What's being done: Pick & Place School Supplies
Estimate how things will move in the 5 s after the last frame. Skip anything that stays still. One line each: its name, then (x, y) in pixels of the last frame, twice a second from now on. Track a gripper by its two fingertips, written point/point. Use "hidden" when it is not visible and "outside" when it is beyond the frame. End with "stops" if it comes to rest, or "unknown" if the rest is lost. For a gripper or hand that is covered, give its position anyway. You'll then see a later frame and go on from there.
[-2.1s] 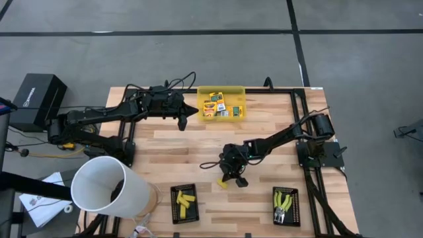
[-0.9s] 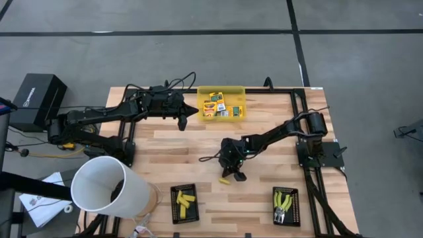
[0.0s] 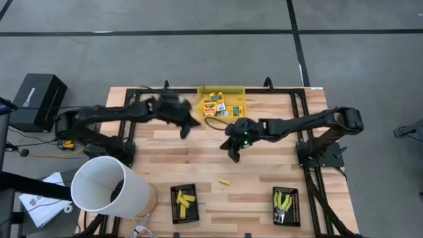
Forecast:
yellow eraser: (225, 182) (225, 182) (225, 182) (225, 182) (225, 182) (225, 182) (225, 182) (224, 181) hidden (189, 195) (188, 197)
robot's left gripper: (201, 123)/(201, 123) (212, 155)/(211, 160) (222, 165)/(219, 173) (220, 176)/(219, 183) (222, 175)/(221, 183) (223, 177)/(222, 185) (229, 181)/(228, 188) (225, 187)/(225, 188) (227, 158)/(227, 159) (201, 182)/(200, 183) (189, 207)/(188, 208)
robot's right gripper: (220, 149)/(220, 149) (234, 116)/(235, 114) (249, 104)/(252, 99) (248, 107)/(250, 101) (248, 109)/(250, 102) (248, 108)/(250, 102) (248, 108)/(250, 102) (248, 108)/(250, 102) (250, 98)/(252, 93) (253, 93)/(255, 87) (253, 95)/(255, 89)

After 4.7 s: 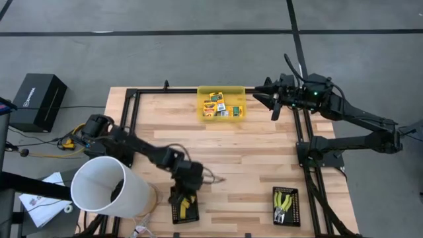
robot's left gripper: (192, 198)/(191, 199) (188, 203)/(186, 207) (194, 192)/(192, 200) (207, 131)/(208, 136) (186, 108)/(187, 112) (160, 110)/(157, 118) (131, 111)/(129, 118) (136, 115)/(134, 121) (155, 125)/(154, 131) (164, 134)/(162, 139) (164, 135)/(164, 140)
robot's right gripper: (253, 95)/(255, 89) (252, 95)/(254, 90) (252, 92)/(254, 86) (254, 93)/(255, 87) (259, 98)/(260, 93) (272, 126)/(267, 118) (306, 131)/(302, 123) (317, 129)/(314, 120) (280, 136)/(278, 129) (267, 147)/(266, 139) (268, 151)/(266, 143)

